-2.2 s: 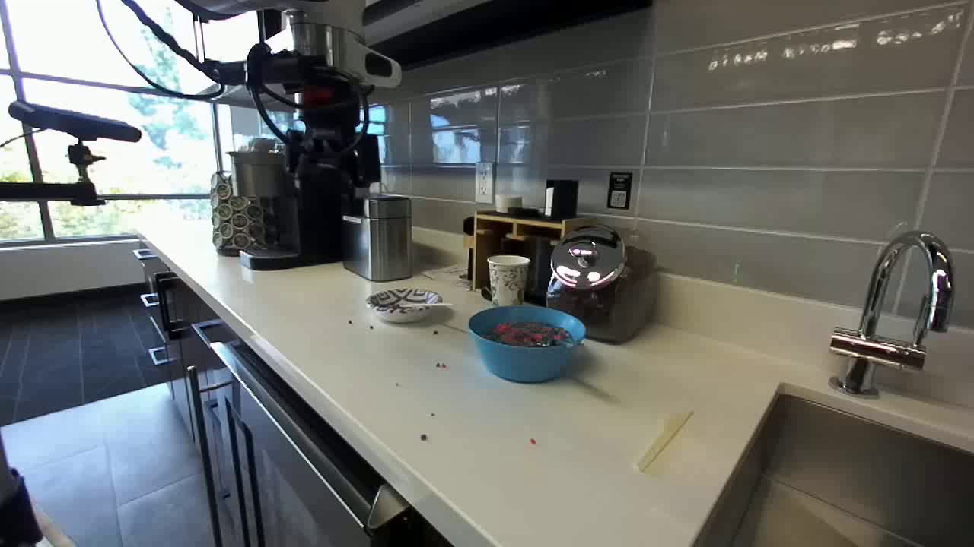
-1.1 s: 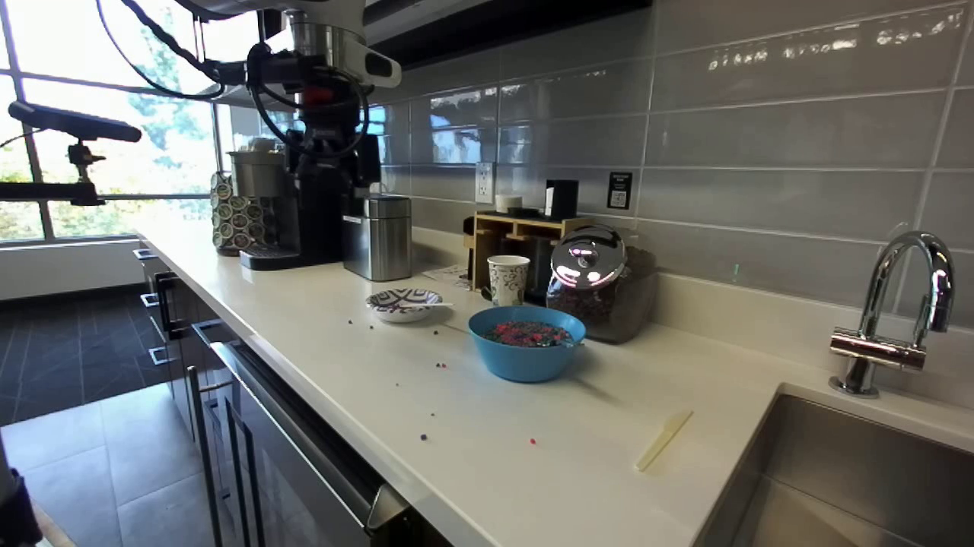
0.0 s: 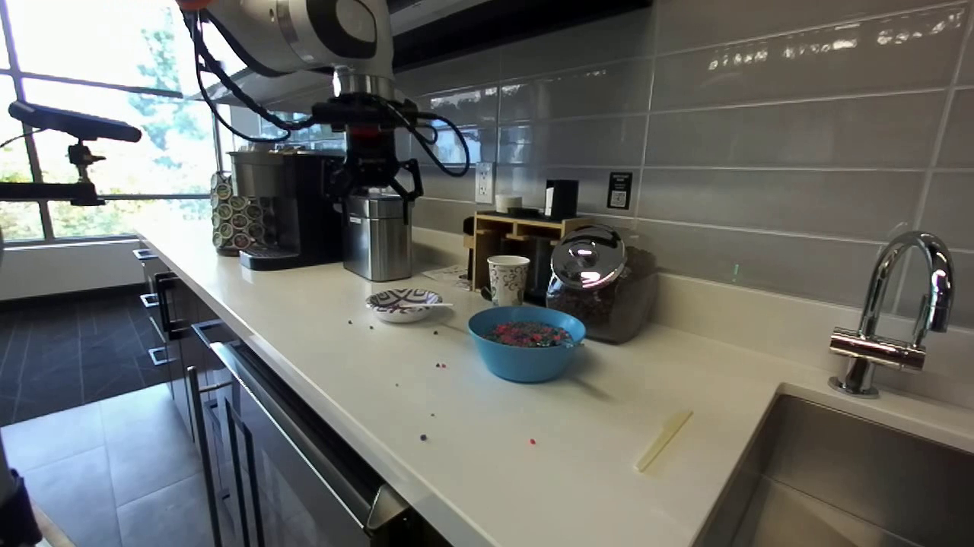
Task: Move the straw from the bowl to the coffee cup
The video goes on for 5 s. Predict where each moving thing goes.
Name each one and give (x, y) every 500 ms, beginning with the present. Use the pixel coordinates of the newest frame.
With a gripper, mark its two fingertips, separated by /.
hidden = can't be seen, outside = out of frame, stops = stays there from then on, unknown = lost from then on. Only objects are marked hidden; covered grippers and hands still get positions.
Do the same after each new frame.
gripper: (406, 223)/(352, 226) (423, 241)/(377, 250) (423, 241)/(378, 250) (416, 265)/(374, 275) (403, 290)/(376, 296) (408, 294)/(384, 299) (407, 302)/(393, 306) (409, 306)/(396, 309) (406, 294)/(394, 297) (411, 295)/(399, 298) (410, 299)/(400, 302)

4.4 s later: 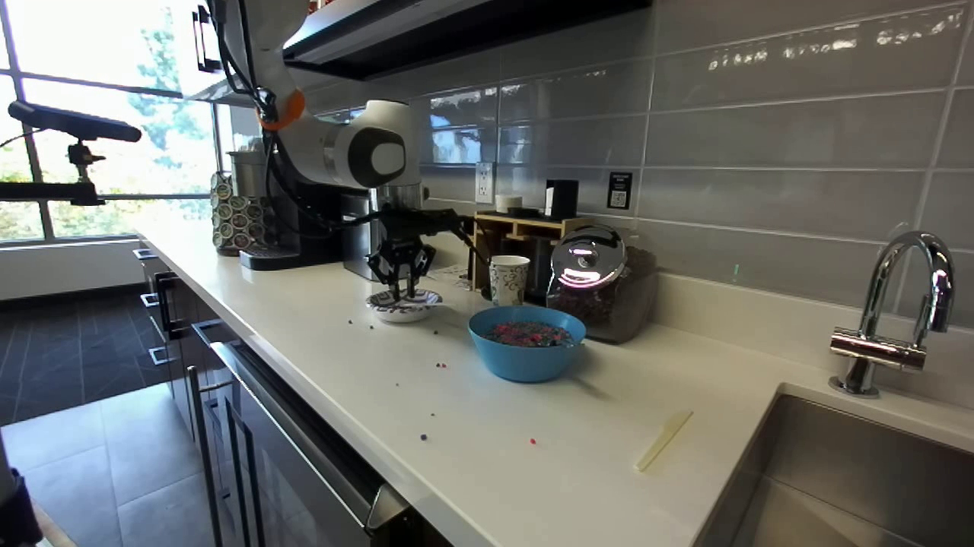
white straw: (417, 307) (417, 307) (417, 307) (417, 307) (417, 307) (417, 307) (417, 307) (418, 307) (421, 305) (422, 298) (428, 274)
gripper: (411, 295)/(399, 298) (410, 298)/(400, 301) (408, 304)/(403, 306) (411, 299)/(408, 300) (422, 294)/(408, 300) (426, 298)/(404, 307) (423, 305)/(408, 312) (420, 306)/(414, 309) (419, 304)/(418, 305) (420, 297)/(419, 298) (424, 271)/(423, 272)

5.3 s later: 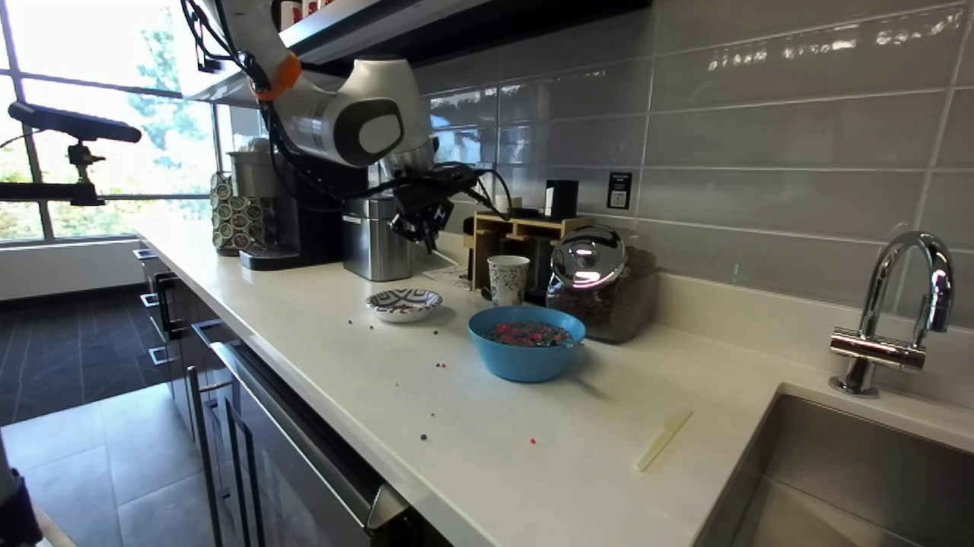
white straw: (434, 252) (452, 222) (452, 208) (450, 205) (452, 206) (463, 213) (475, 220) (490, 223) (493, 222) (497, 235) (501, 249)
gripper: (432, 249)/(431, 249) (453, 220)/(452, 221) (452, 200)/(451, 201) (451, 197)/(450, 197) (451, 196)/(450, 197) (429, 185)/(428, 186) (464, 196)/(463, 197) (475, 195)/(474, 196) (477, 195)/(476, 196) (480, 205)/(479, 206) (484, 215)/(483, 216)

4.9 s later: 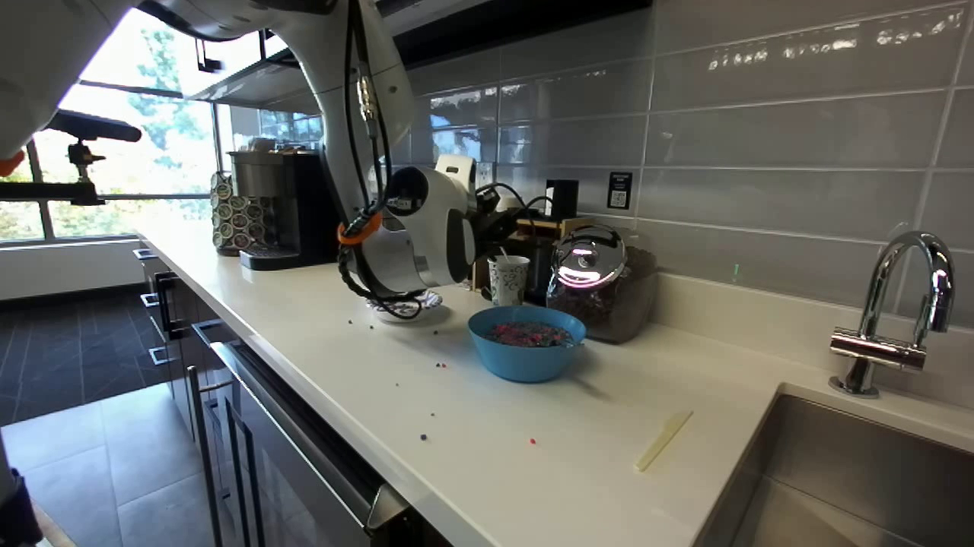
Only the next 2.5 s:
gripper: (483, 214)/(482, 215) (489, 222)/(488, 223) (497, 218)/(481, 230) (504, 203)/(473, 226) (499, 187)/(464, 206) (480, 186)/(441, 202)

